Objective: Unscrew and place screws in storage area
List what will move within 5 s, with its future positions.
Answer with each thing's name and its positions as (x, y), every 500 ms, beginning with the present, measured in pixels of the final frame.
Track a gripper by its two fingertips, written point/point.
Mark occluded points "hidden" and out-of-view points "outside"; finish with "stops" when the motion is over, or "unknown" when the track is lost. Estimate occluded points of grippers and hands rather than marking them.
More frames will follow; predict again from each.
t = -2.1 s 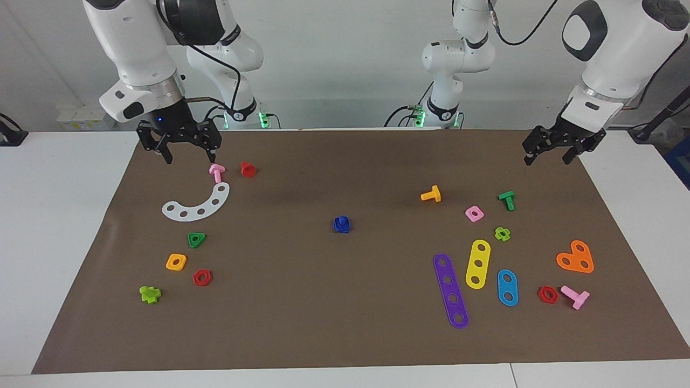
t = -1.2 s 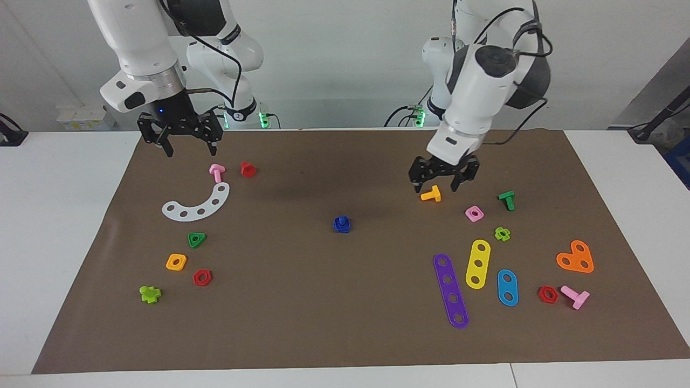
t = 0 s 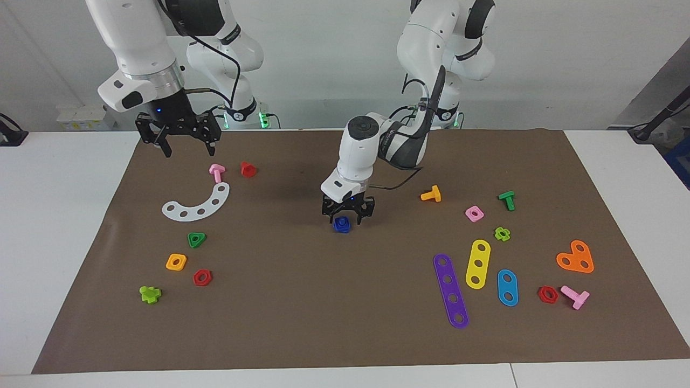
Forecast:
blue square nut: (342, 222) (342, 222) (342, 222) (343, 216) (364, 214) (402, 220) (439, 227) (451, 229) stops
robot's left gripper: (330, 221)/(356, 222) (328, 224)/(351, 225) (332, 226)/(347, 227) (331, 222)/(346, 222) (373, 226)/(388, 222) (463, 230)/(478, 227) (449, 229)/(463, 227) (446, 227)/(474, 223) (512, 209)/(541, 205) (530, 178)/(564, 174) (528, 170)/(563, 167)
robot's right gripper: (170, 154)/(210, 153) (170, 154)/(210, 153) (170, 154)/(210, 154) (171, 155)/(211, 154) (183, 158)/(221, 158) (233, 178)/(268, 179) (286, 213)/(317, 215) (317, 226)/(343, 228) (322, 231)/(346, 233) (328, 227)/(351, 228) (329, 230)/(347, 230)

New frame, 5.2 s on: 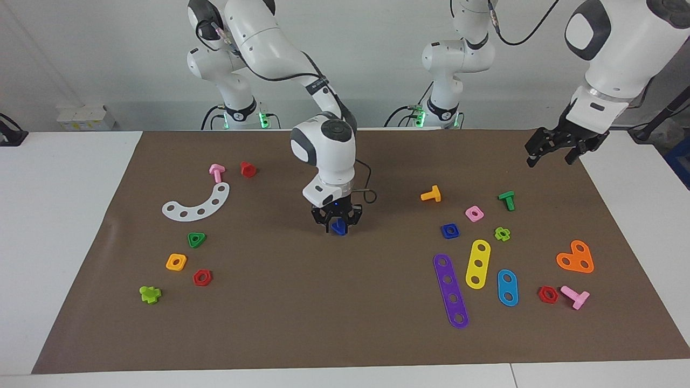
blue triangular screw: (339, 226) (339, 226) (337, 226) (319, 226) (280, 231) (234, 238) (224, 240) stops
robot's left gripper: (533, 164)/(569, 161) (553, 157)/(587, 152) stops
robot's right gripper: (328, 232)/(345, 233) (328, 231)/(345, 232) (333, 231)/(340, 232) (323, 232)/(328, 232) (278, 233)/(284, 235) (221, 242)/(226, 243) (213, 240)/(226, 243) (194, 220)/(226, 228) (184, 189)/(222, 193) (178, 156)/(218, 159) (178, 146)/(218, 147)

